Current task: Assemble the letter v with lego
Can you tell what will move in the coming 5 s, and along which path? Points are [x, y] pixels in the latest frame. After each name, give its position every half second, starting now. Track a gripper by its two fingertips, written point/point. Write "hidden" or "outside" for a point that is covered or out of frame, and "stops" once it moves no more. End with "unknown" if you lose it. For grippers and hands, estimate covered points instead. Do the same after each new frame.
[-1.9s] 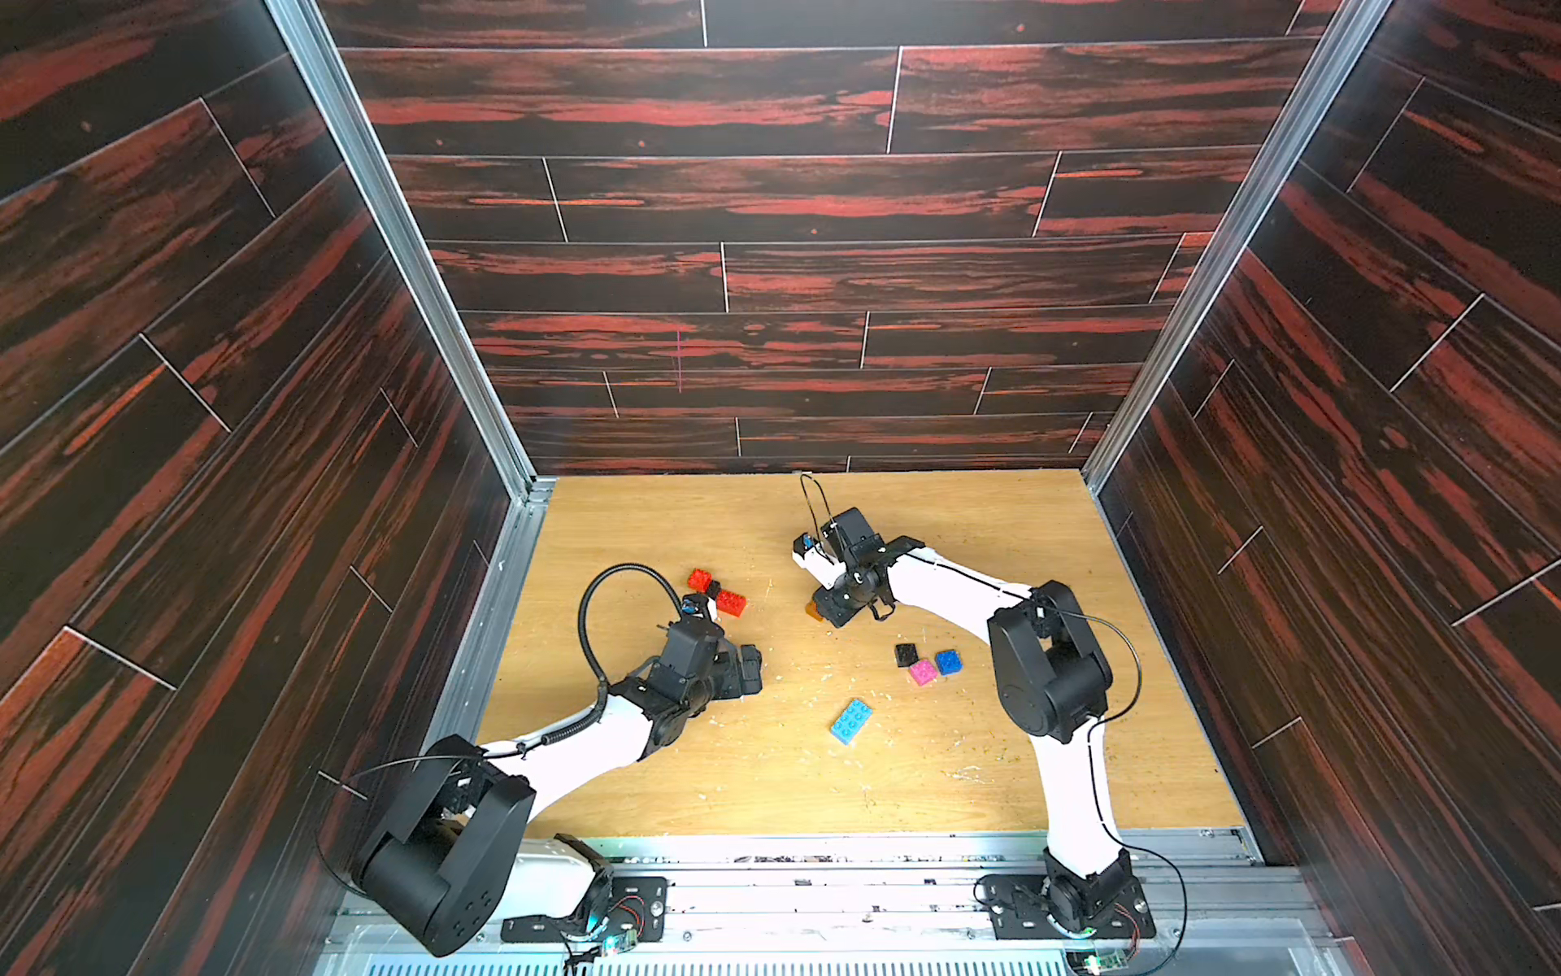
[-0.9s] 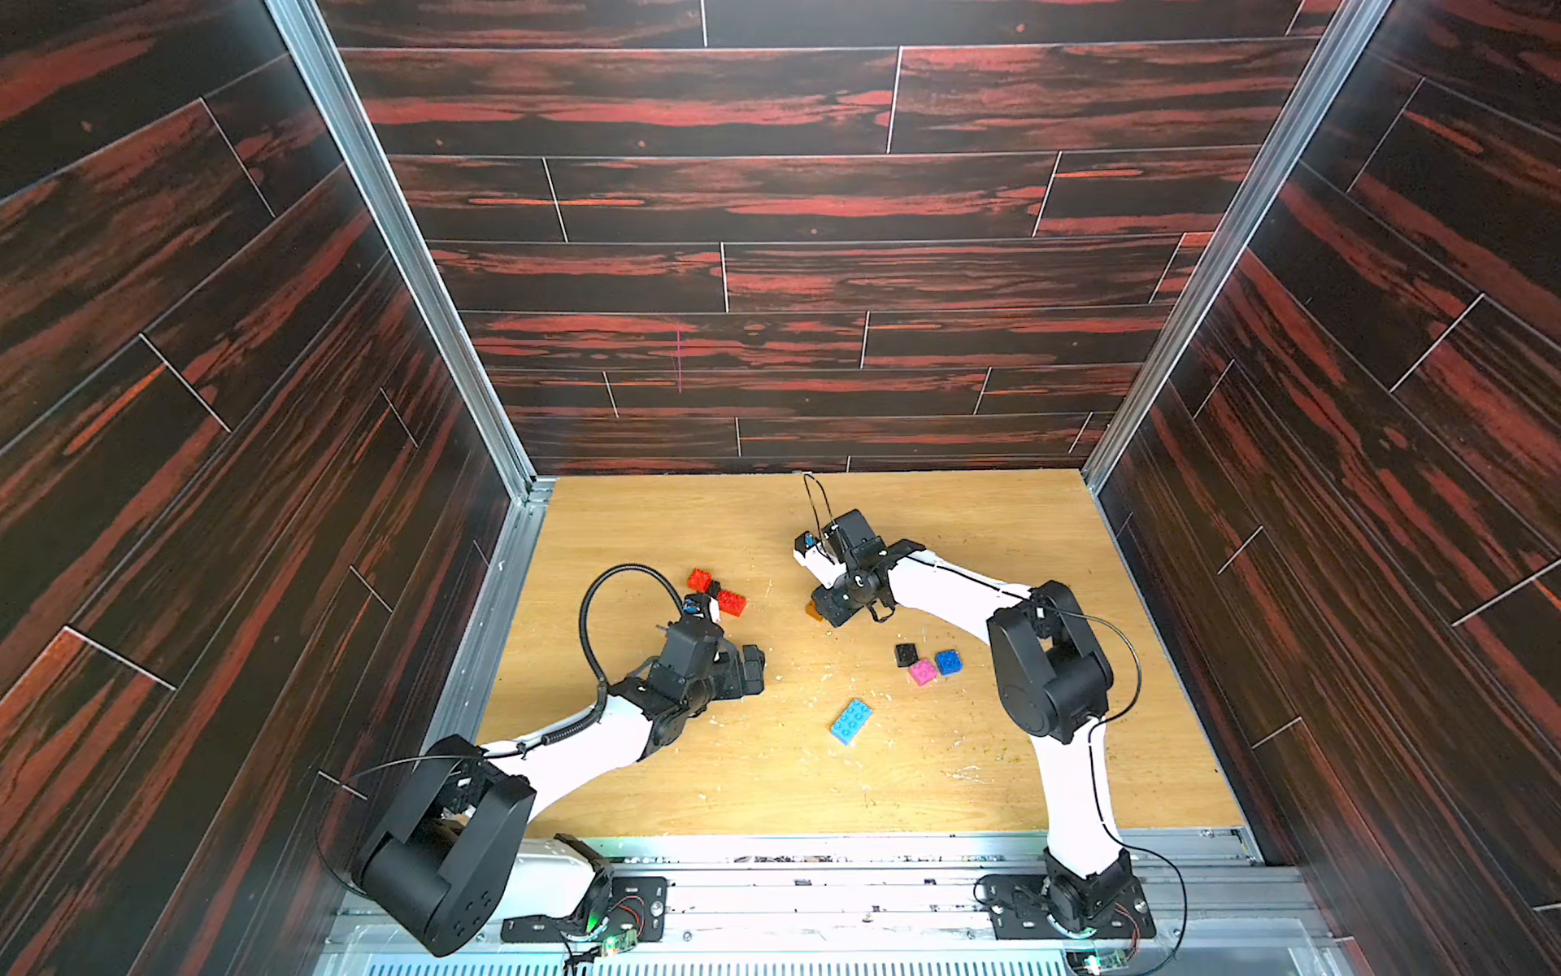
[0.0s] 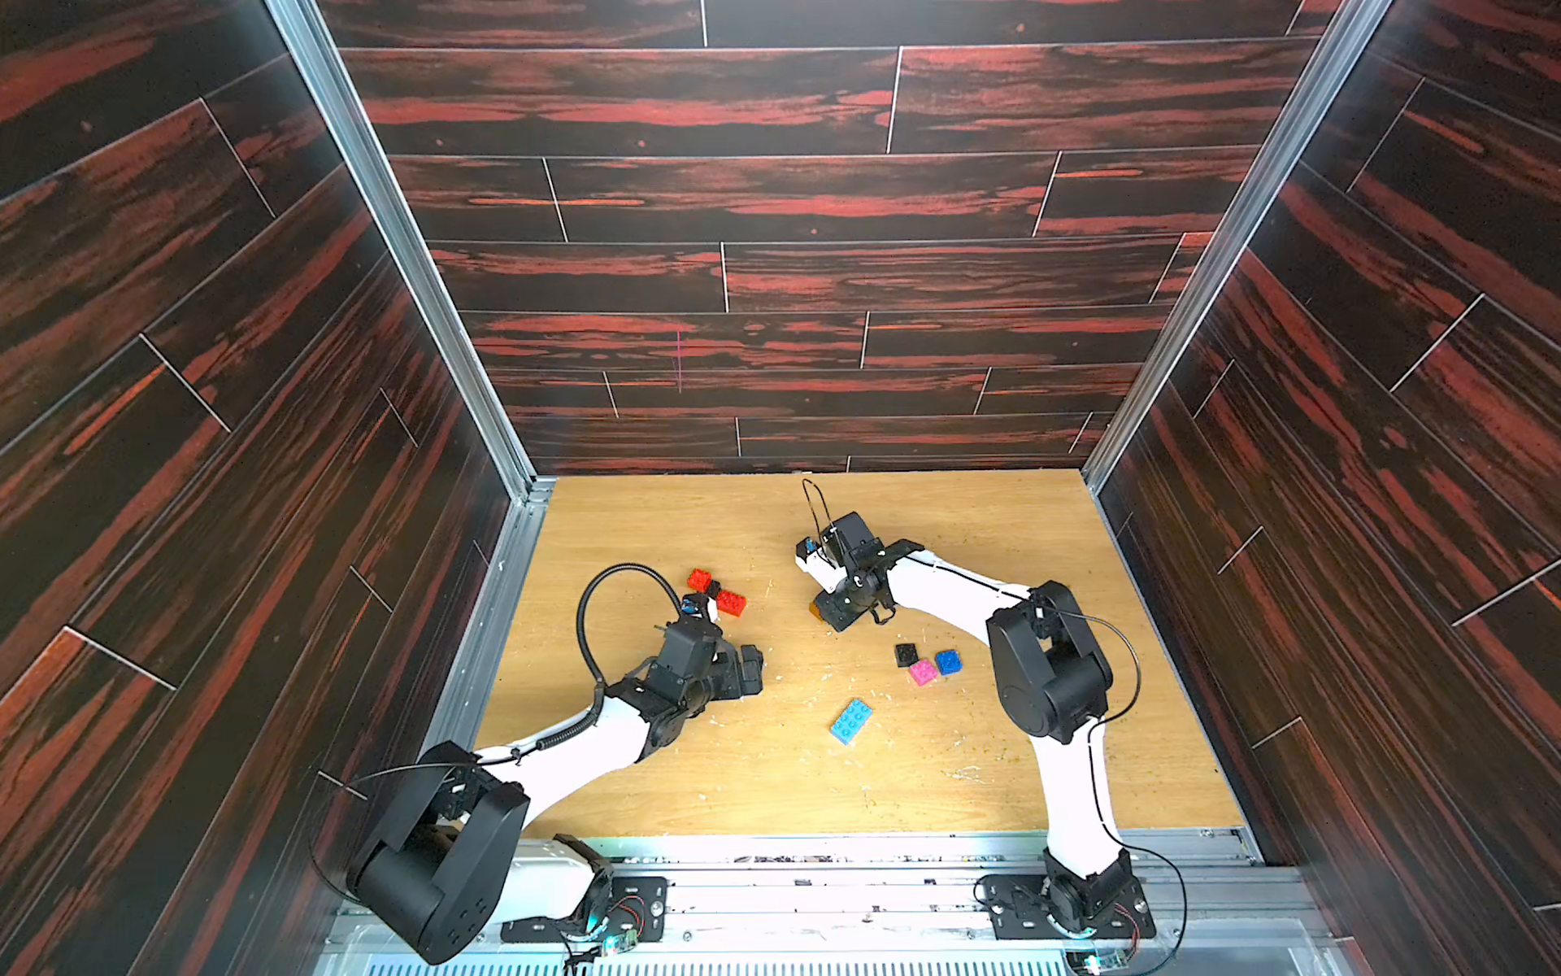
robot's left gripper: [705, 663]/[760, 658] [704, 664]/[759, 659] [702, 665]/[758, 660] [700, 664]/[756, 659] [697, 663]/[754, 658] [695, 666]/[751, 661] [690, 664]/[747, 658] [677, 661]/[735, 653] [662, 653]/[718, 640] [666, 652]/[716, 637] [660, 649]/[704, 629]
robot's right gripper: [825, 616]/[837, 607] [820, 610]/[833, 601] [816, 609]/[832, 598] [812, 611]/[828, 600] [809, 612]/[825, 602] [810, 614]/[826, 605] [810, 616]/[827, 606] [810, 616]/[825, 608] [808, 621]/[822, 612] [775, 615]/[787, 604] [757, 604]/[769, 592]

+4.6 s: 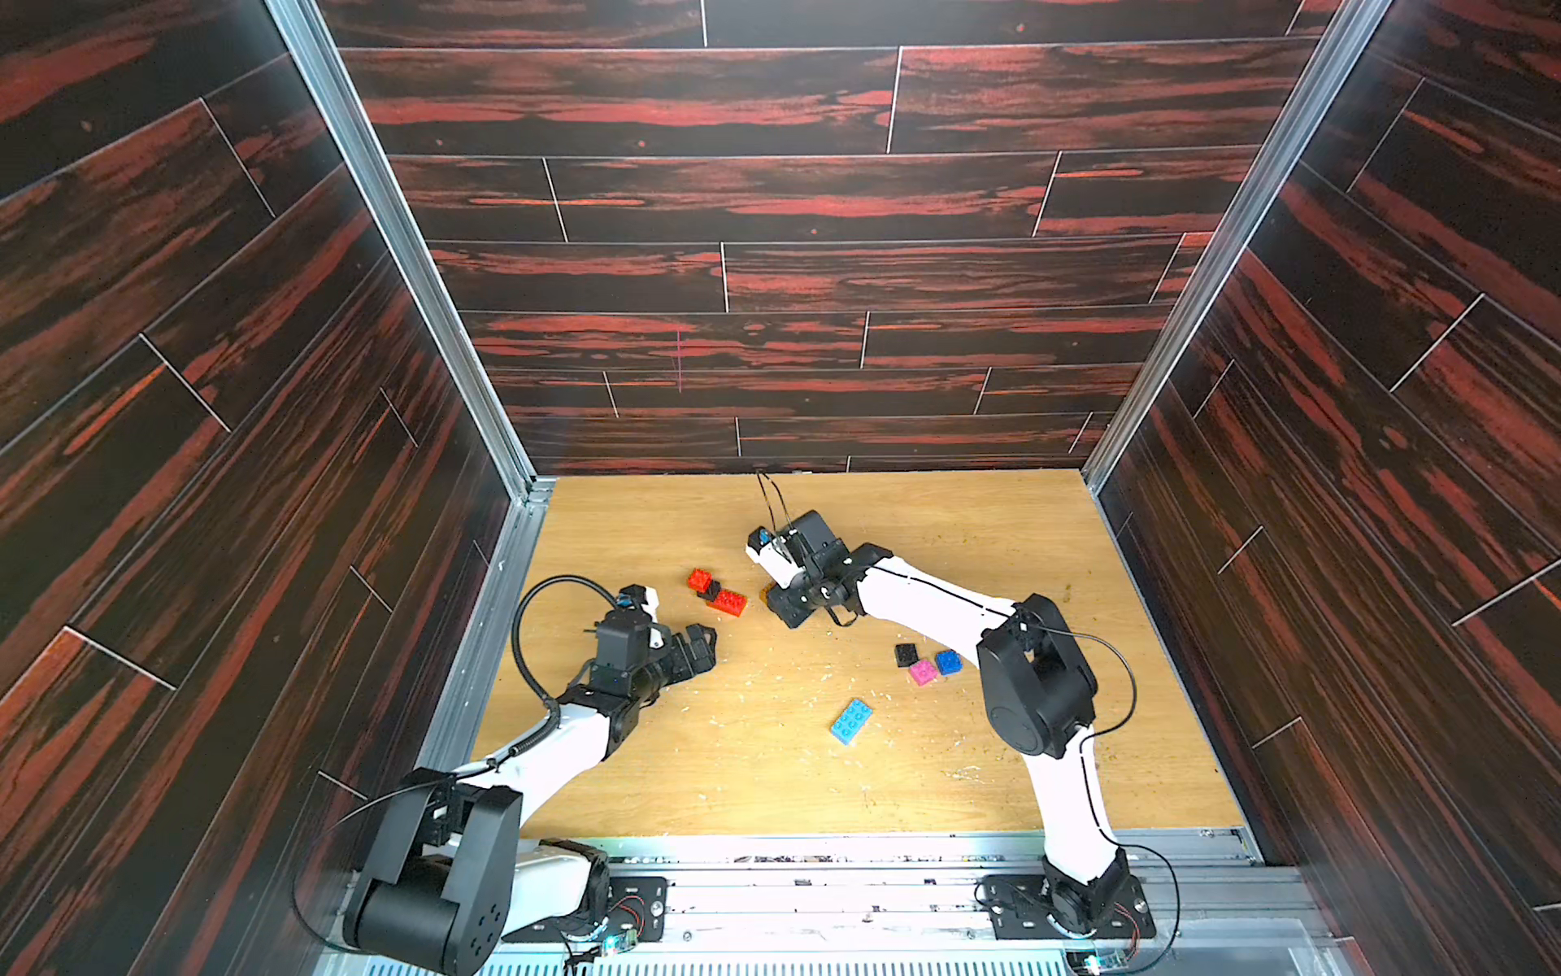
robot's right gripper: [770, 606]/[782, 595] [756, 603]/[767, 592] [741, 606]/[752, 594] [735, 611]/[746, 599] [737, 610]/[748, 598] [743, 611]/[752, 599] [745, 613]/[755, 600] [746, 608]/[757, 595] [768, 634]/[779, 622] stops

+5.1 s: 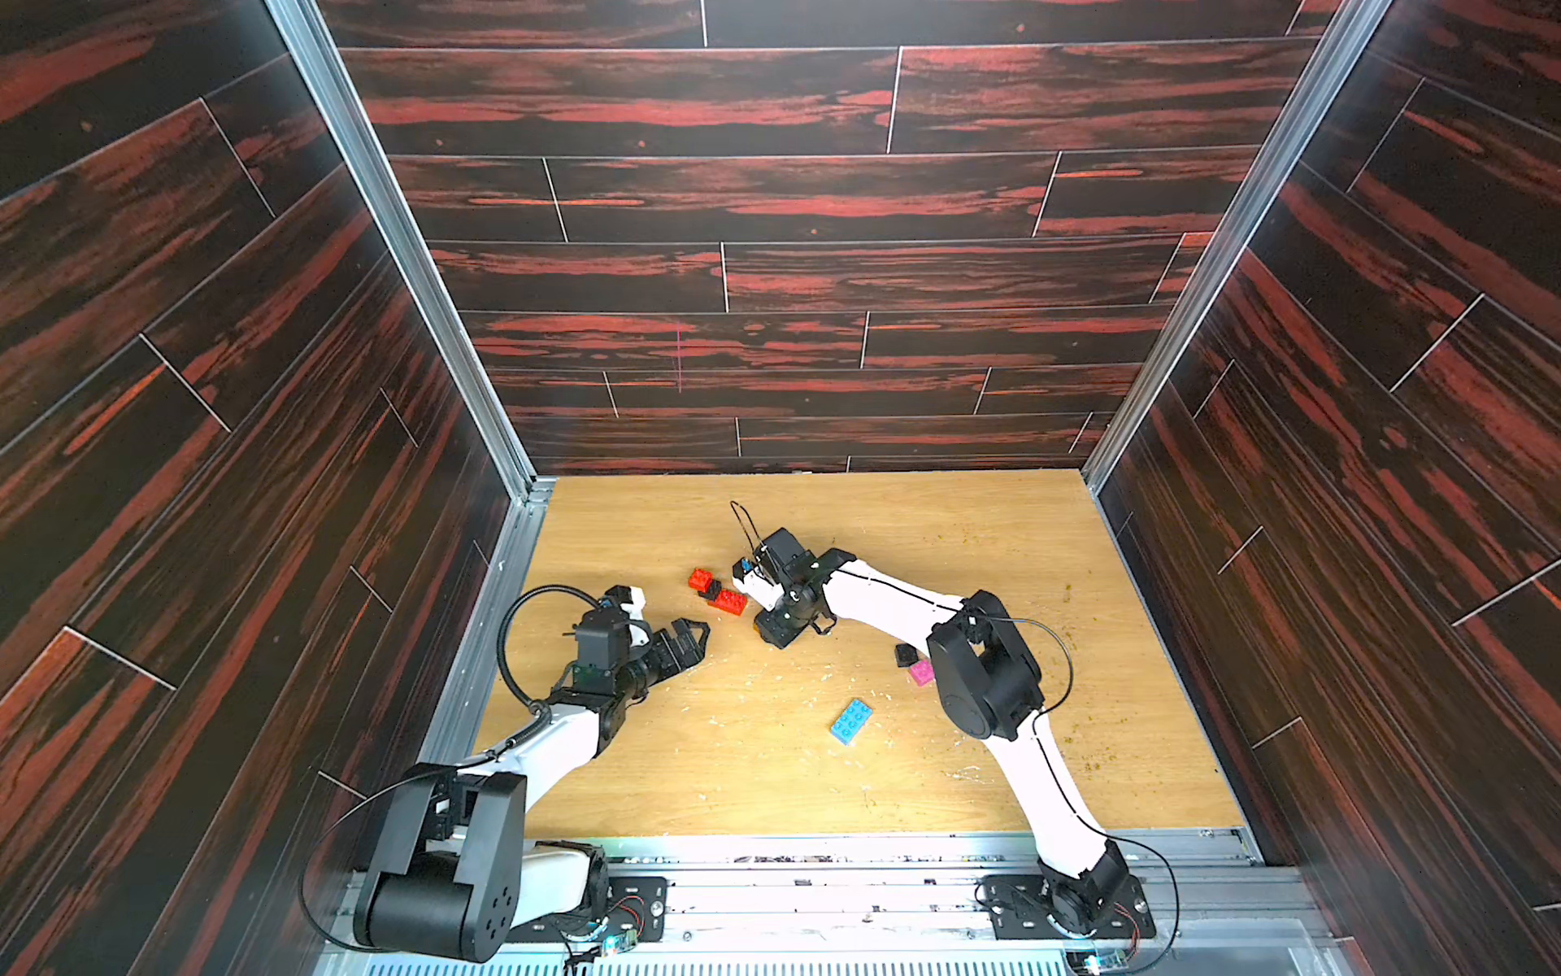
robot's right gripper: [764, 638]/[779, 624] [761, 640]/[780, 621] [759, 638]/[777, 621] [759, 638]/[776, 622] [761, 638]/[776, 623] [767, 633]/[779, 621] [763, 609]/[774, 597] [753, 600]/[764, 588] [741, 607]/[752, 595] stops

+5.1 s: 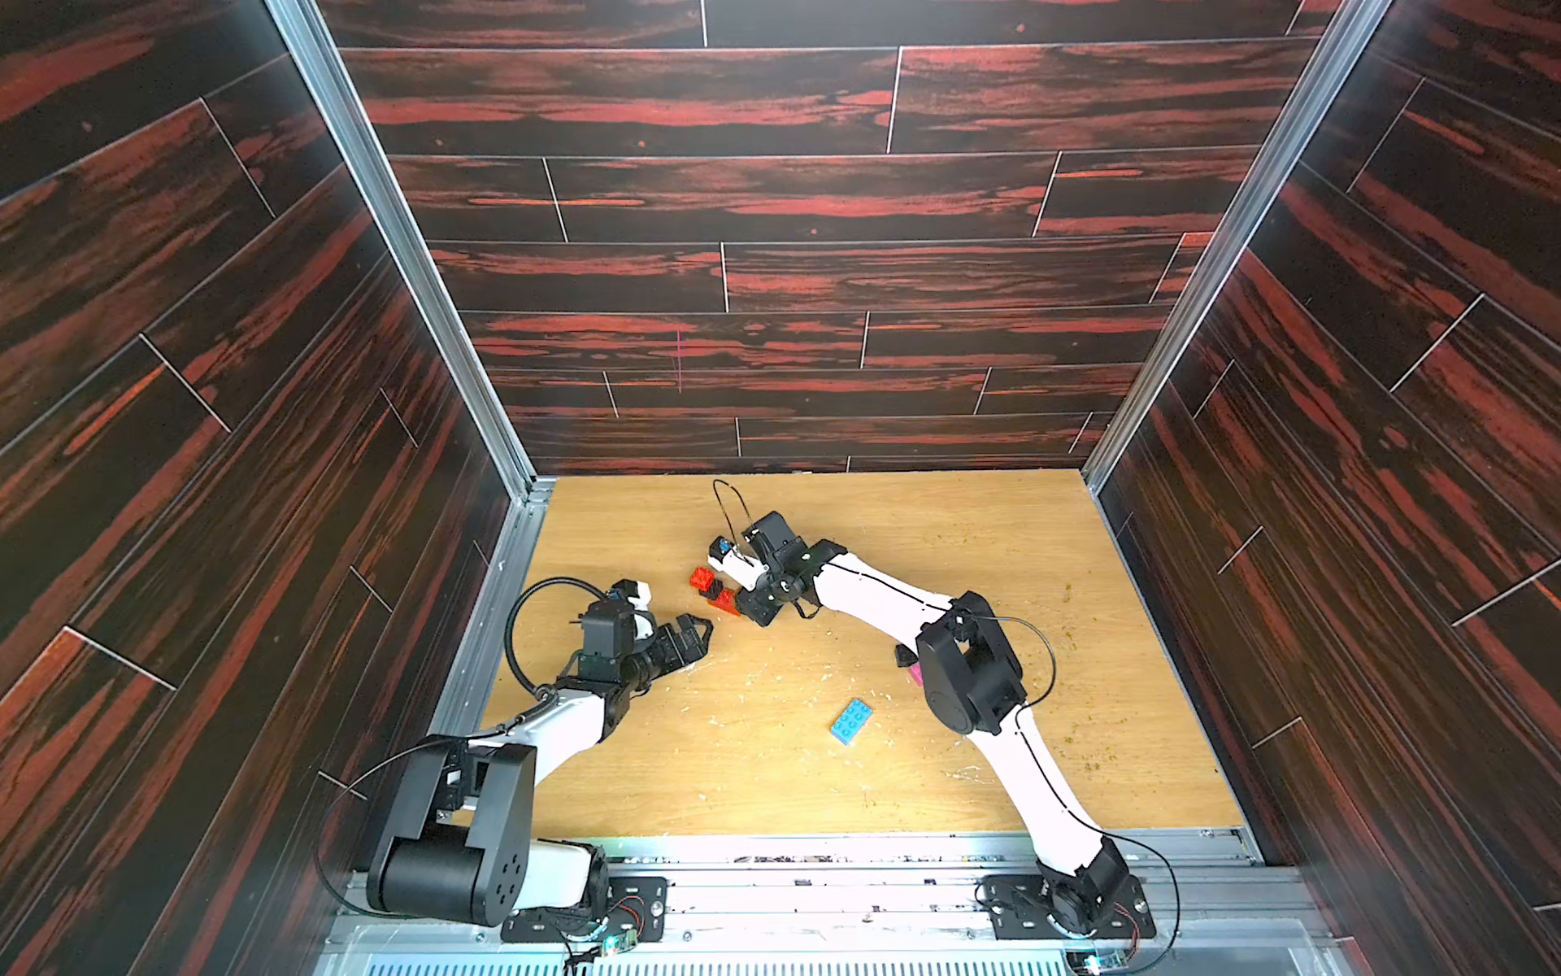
red and black lego assembly: [717, 593] [720, 591] [723, 589] [724, 588] [723, 590] [715, 598] [707, 613] [709, 630] stops
robot's left gripper: [667, 645]/[709, 625] [667, 645]/[709, 625] [667, 645]/[709, 625] [666, 644]/[709, 624] [666, 644]/[709, 624] [666, 643]/[709, 624] [654, 647]/[700, 626] [643, 651]/[690, 629] [644, 656]/[693, 634] [655, 666]/[709, 652] [672, 668]/[729, 667]
robot's right gripper: [739, 609]/[749, 597] [739, 610]/[749, 598] [743, 616]/[755, 605] [745, 616]/[757, 605] [735, 614]/[754, 598] [740, 616]/[751, 606] [719, 651]/[729, 643] [727, 654]/[736, 651] [709, 647]/[739, 634] [730, 611]/[769, 592] [776, 567]/[824, 550]

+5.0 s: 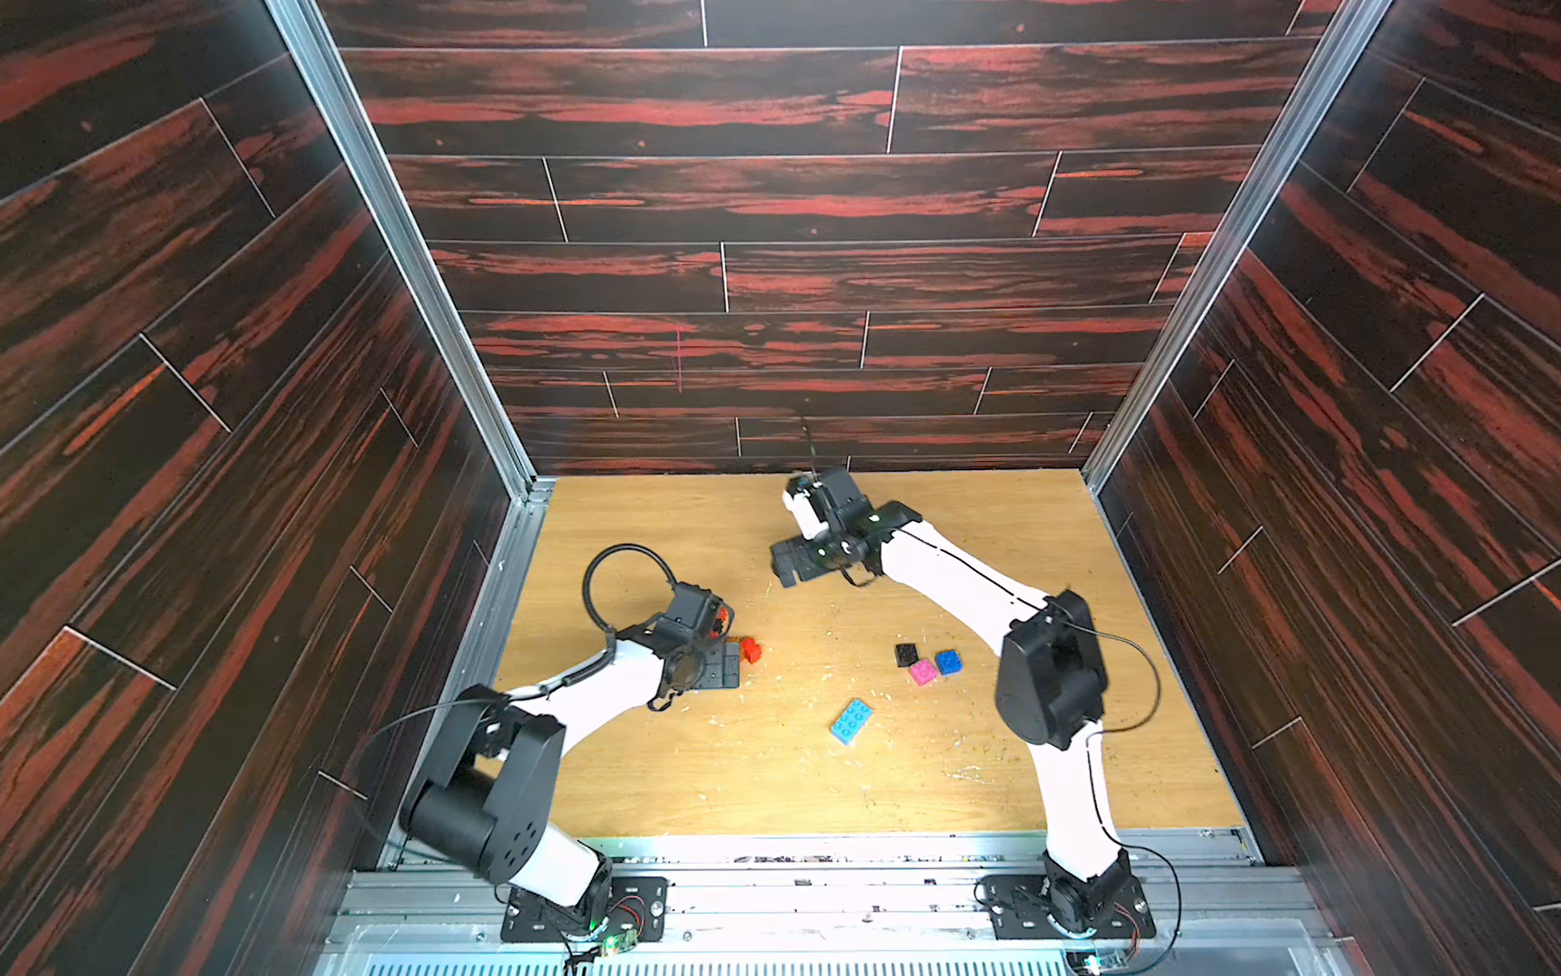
orange lego brick: [746, 649] [749, 647] hidden hidden [695, 595] [695, 595] [695, 595] hidden hidden hidden hidden
red and black lego assembly: [719, 634] hidden hidden hidden [661, 598] stops
robot's left gripper: [672, 668]/[729, 667] [685, 662]/[741, 661] [668, 628]/[723, 620] [659, 620]/[714, 612] [751, 638]/[808, 656] [813, 696]/[859, 735] [832, 700]/[858, 723] [831, 682]/[845, 694] [810, 616]/[821, 629] [809, 601]/[821, 621] [792, 593]/[817, 625]
robot's right gripper: [776, 567]/[824, 550] [813, 577]/[864, 564] [837, 606]/[890, 593] [871, 601]/[929, 598] [936, 618]/[993, 634] [940, 641]/[996, 659] [938, 643]/[992, 660] [934, 645]/[987, 661] [927, 648]/[978, 663] stops

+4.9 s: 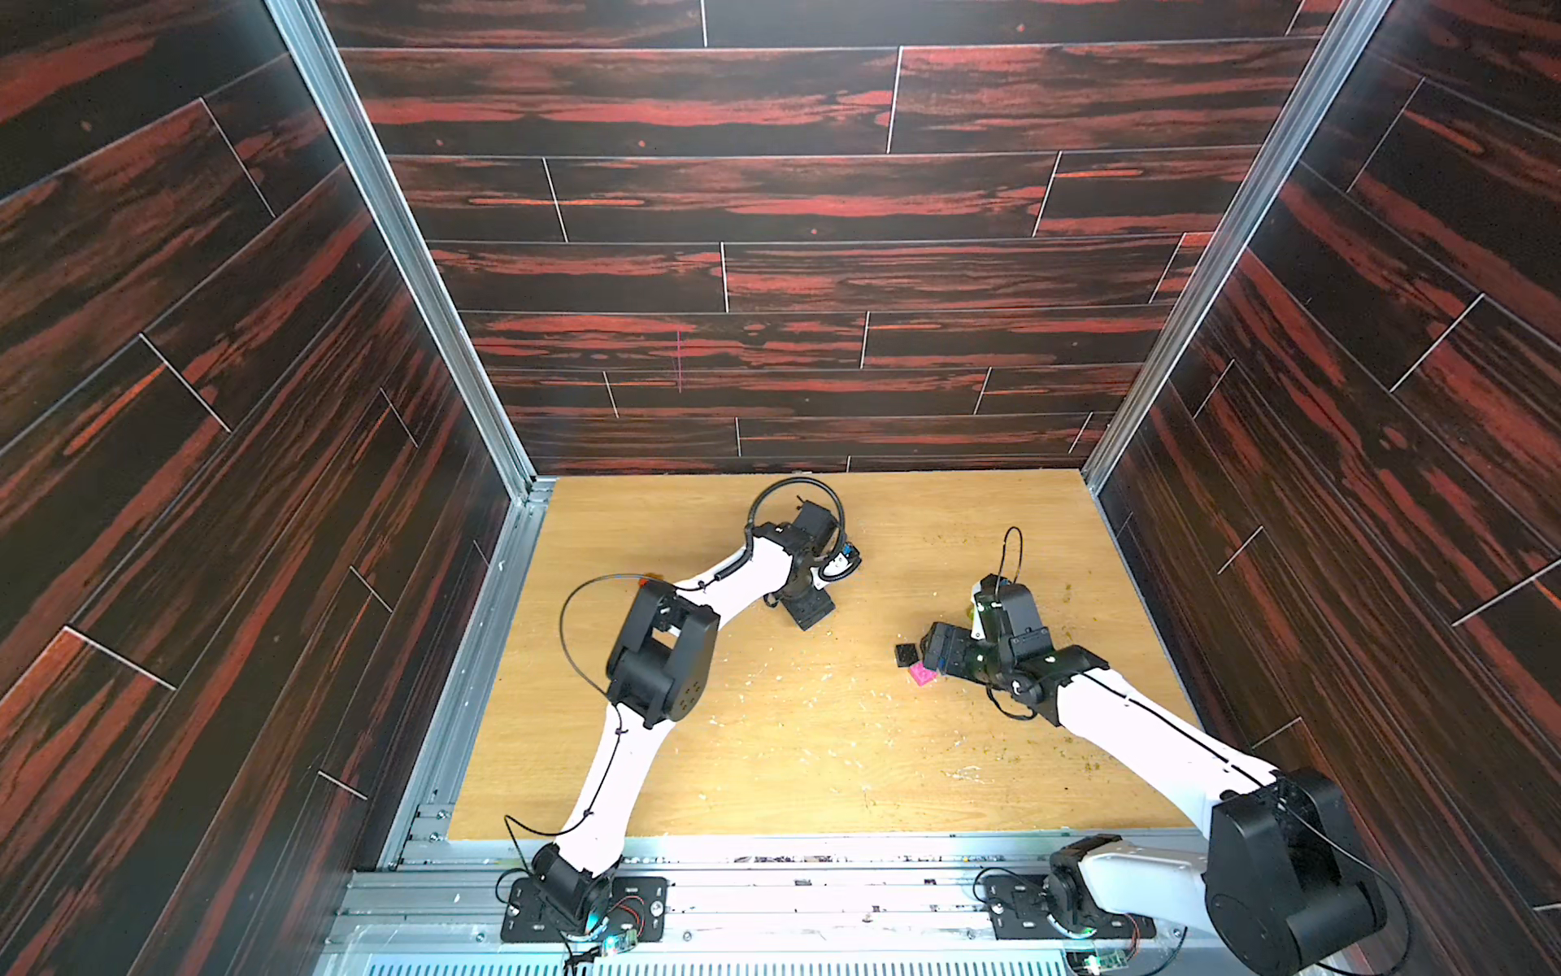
robot's left gripper: [796, 591]/[819, 621] [808, 578]/[846, 619] [866, 632]/[897, 678] [879, 630]/[908, 676] [890, 630]/[914, 671] [894, 637]/[911, 668] [896, 646]/[907, 665] [894, 652]/[904, 668] [867, 665]/[881, 678] [844, 668]/[859, 680] [836, 669]/[852, 681]
robot's right gripper: [922, 644]/[973, 658] [937, 644]/[993, 663] [977, 645]/[1031, 674] [962, 658]/[1011, 686] [962, 657]/[1010, 685] [963, 656]/[1011, 685] [961, 661]/[1009, 690] [955, 665]/[1000, 691] [943, 652]/[984, 671] [935, 655]/[964, 664] [938, 660]/[961, 666]

